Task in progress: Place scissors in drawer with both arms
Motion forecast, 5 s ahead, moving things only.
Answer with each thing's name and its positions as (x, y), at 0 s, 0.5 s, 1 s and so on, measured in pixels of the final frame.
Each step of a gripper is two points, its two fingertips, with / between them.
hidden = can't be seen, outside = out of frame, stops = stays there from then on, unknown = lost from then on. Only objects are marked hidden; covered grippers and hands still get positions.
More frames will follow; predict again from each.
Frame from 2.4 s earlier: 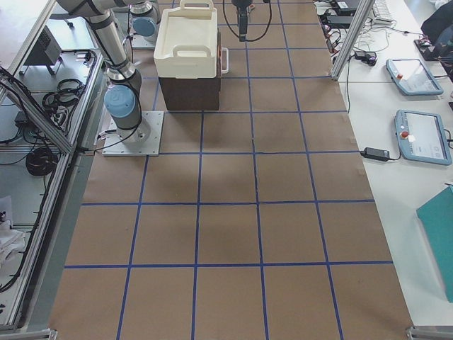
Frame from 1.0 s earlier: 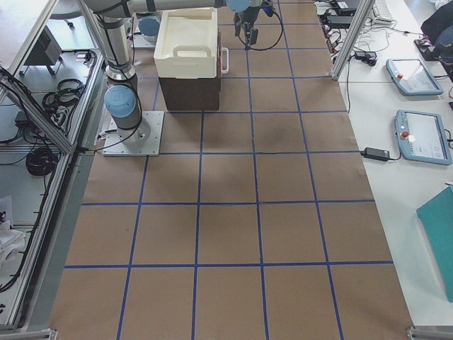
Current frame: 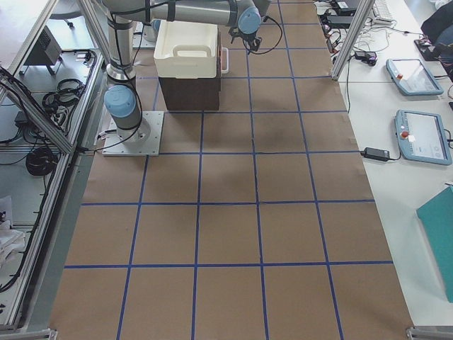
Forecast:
wooden drawer with white handle: (202, 63) (202, 63) (202, 63) (202, 63) (202, 63) (202, 63) (202, 63) (202, 63) (209, 63) (217, 63) (223, 64)
robot's left gripper: outside outside outside (254, 5)/(242, 4) (252, 10)/(241, 9) (252, 12)/(241, 11) (251, 13)/(242, 12) (250, 13)/(243, 13) (249, 12)/(245, 12) (250, 9)/(246, 9) (252, 4)/(248, 4)
robot's right gripper: (233, 44)/(248, 54) (230, 50)/(247, 56) (228, 59)/(244, 62) (227, 61)/(243, 64) (227, 62)/(242, 66) (226, 59)/(242, 65) (223, 59)/(239, 65) (223, 61)/(239, 68) (231, 62)/(247, 67) (243, 62)/(261, 63) (249, 61)/(266, 59)

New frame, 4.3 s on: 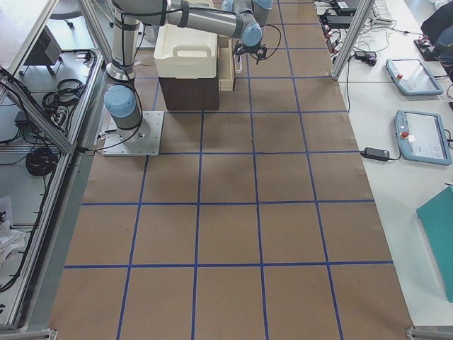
wooden drawer with white handle: (215, 63) (221, 63) (226, 64) (226, 64) (226, 64) (226, 64) (226, 64) (231, 64) (236, 64) stops
robot's left gripper: (250, 10)/(246, 10) (252, 6)/(247, 6) outside outside outside outside outside outside outside outside outside
robot's right gripper: (240, 62)/(257, 64) (247, 61)/(265, 60) (251, 59)/(269, 57) (254, 59)/(271, 57) (251, 60)/(269, 60) (248, 63)/(266, 64) (248, 66)/(265, 66) (255, 66)/(272, 65) (261, 67)/(278, 66) (268, 66)/(285, 65) (273, 57)/(293, 56)

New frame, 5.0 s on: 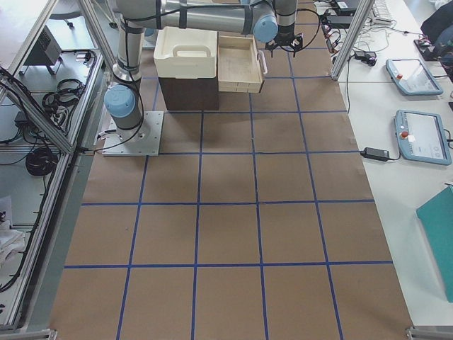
robot's left gripper: outside (246, 17)/(240, 17) (249, 39)/(243, 40) (245, 52)/(239, 53) (239, 57)/(233, 57) (237, 59)/(231, 59) (241, 56)/(228, 57) (252, 35)/(235, 39) outside/(233, 4) outside outside
robot's right gripper: (273, 57)/(293, 56) (264, 49)/(283, 57) (259, 49)/(271, 62) (253, 42)/(256, 57) (247, 33)/(247, 48) (244, 33)/(244, 47) stops

